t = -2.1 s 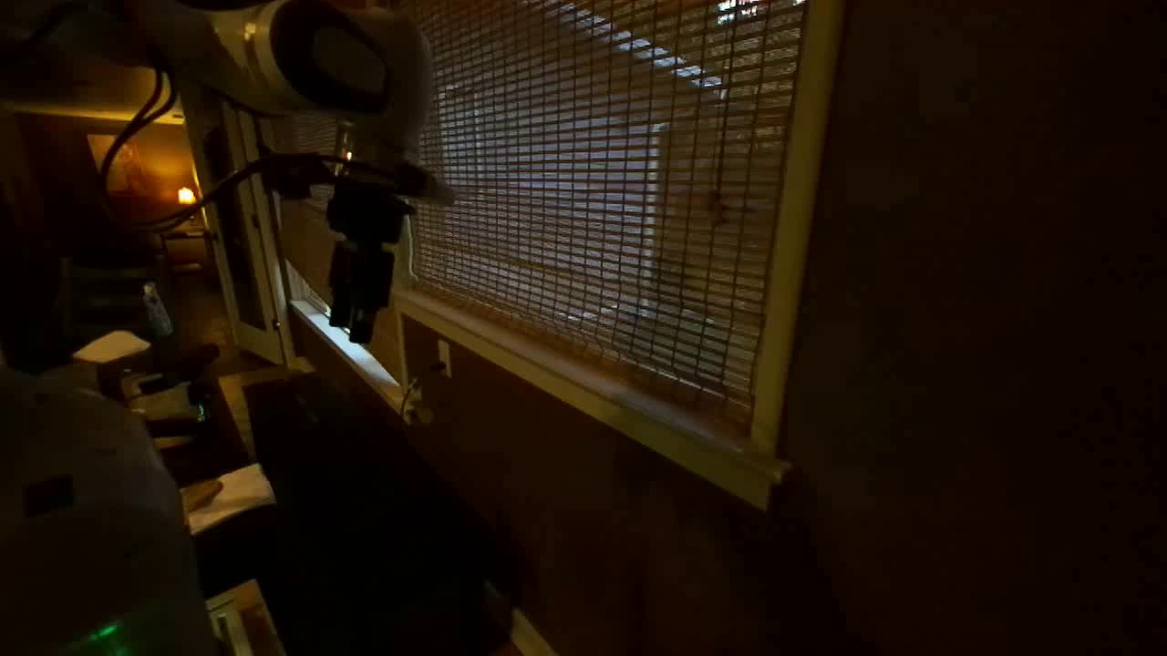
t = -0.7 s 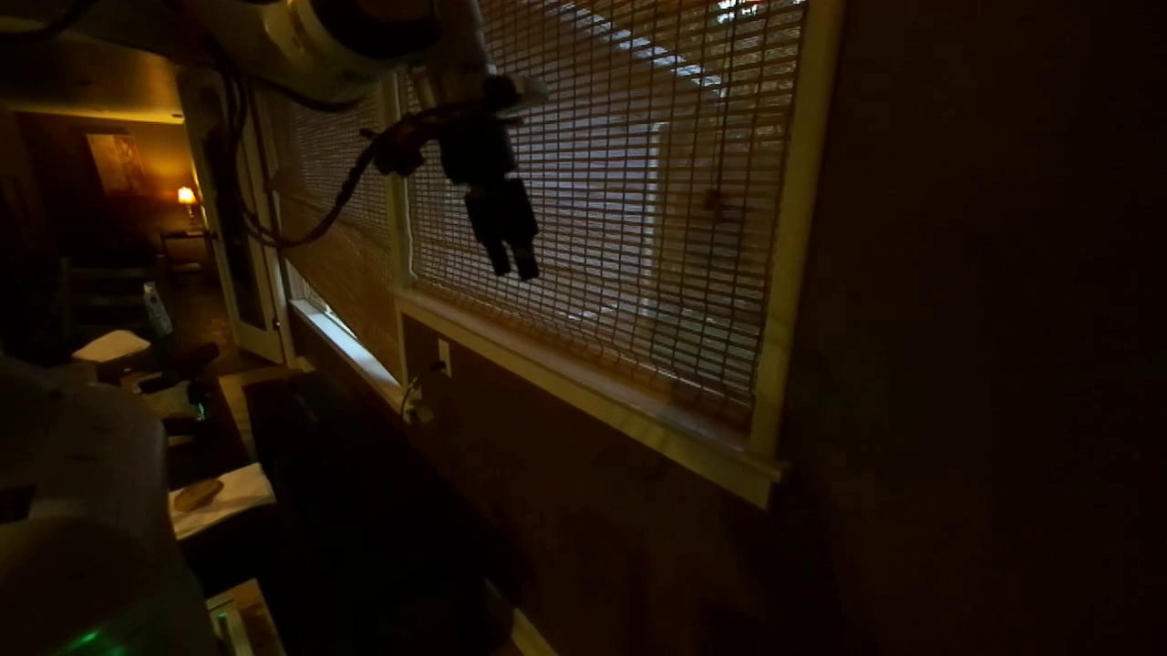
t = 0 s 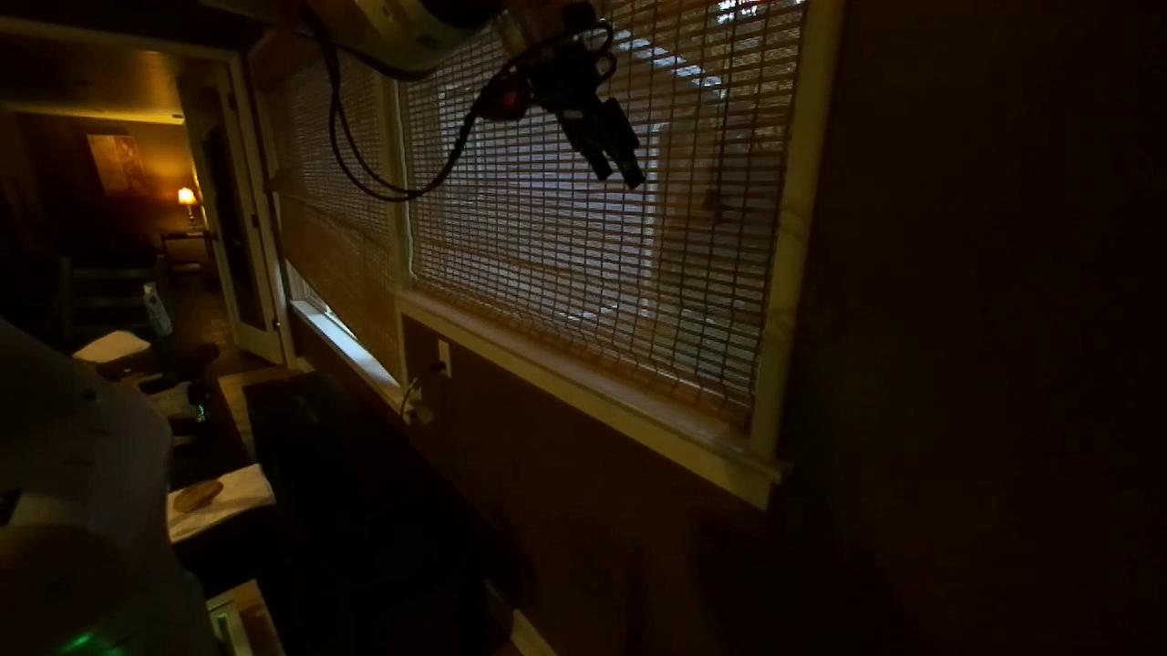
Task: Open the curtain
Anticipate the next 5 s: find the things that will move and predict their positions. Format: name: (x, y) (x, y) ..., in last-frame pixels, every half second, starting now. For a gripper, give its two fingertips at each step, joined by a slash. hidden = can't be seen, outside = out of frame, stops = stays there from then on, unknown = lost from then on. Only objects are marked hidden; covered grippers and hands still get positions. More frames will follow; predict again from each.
pull cord with wooden tassels: (722, 117) (722, 117) (722, 117) (722, 117) (722, 117) (722, 117) (722, 117) (722, 117) (719, 120) (714, 128) (708, 141)
gripper: (637, 184)/(609, 177) (645, 171)/(615, 166) (679, 140)/(643, 139) (704, 160)/(665, 154) (724, 170)/(685, 163) (729, 172)/(699, 165) (733, 174)/(705, 166) (728, 176)/(722, 174) (723, 184)/(722, 184) (715, 195)/(714, 195) (709, 216)/(708, 215)

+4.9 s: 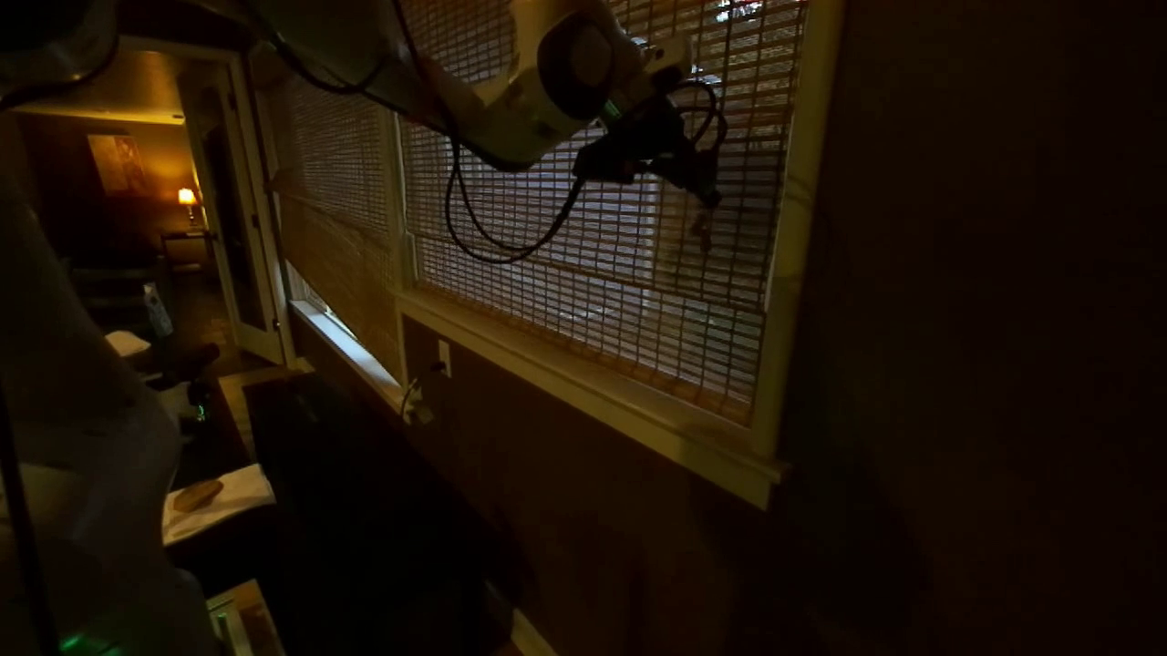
bamboo window blind: (602, 175) (602, 163) (602, 151) (601, 139) (600, 132) (600, 128) (600, 124) (598, 111) stops
pull cord with wooden tassels: (713, 135) (695, 158) (677, 180) (666, 196) (661, 209) (667, 215) (673, 222) (670, 237) (667, 246) (678, 245) (716, 234)
gripper: (714, 205)/(713, 205) (688, 254)/(687, 253) (656, 292)/(655, 292) (638, 327)/(637, 327) (633, 345)/(632, 344) (645, 347)/(644, 346) (651, 376)/(650, 376) (644, 407)/(644, 406) (640, 425)/(639, 425) (641, 429)/(641, 428) (613, 507)/(604, 495)

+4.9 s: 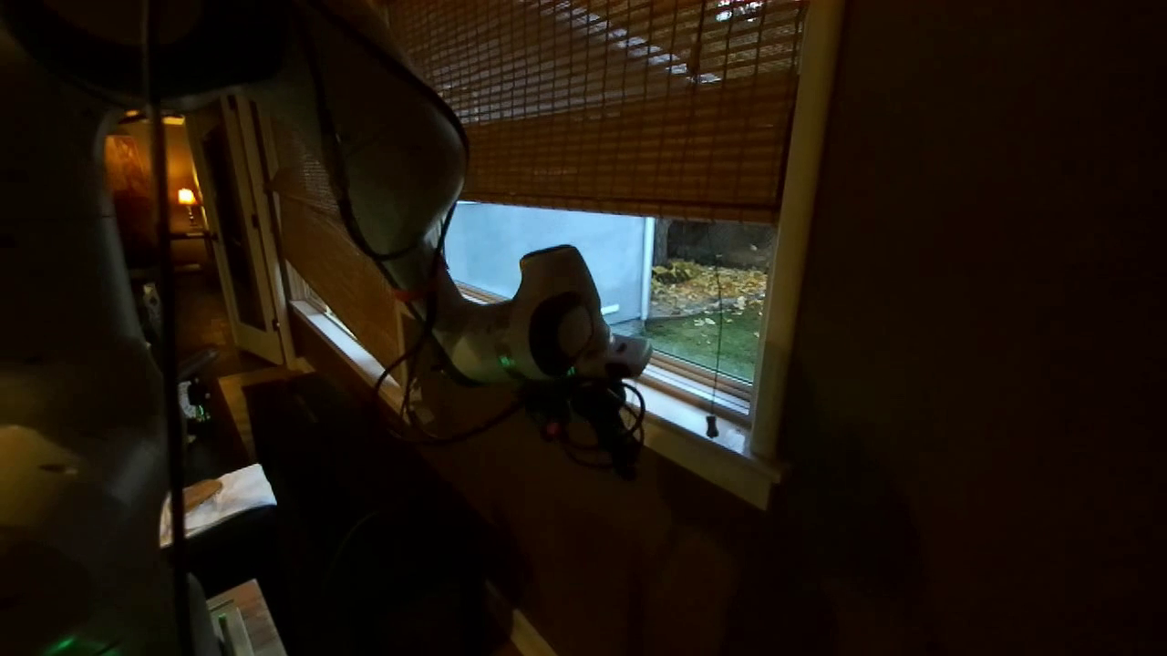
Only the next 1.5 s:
gripper: (627, 477)/(621, 470) (577, 536)/(561, 512) (550, 454)/(531, 431) (558, 326)/(541, 309)

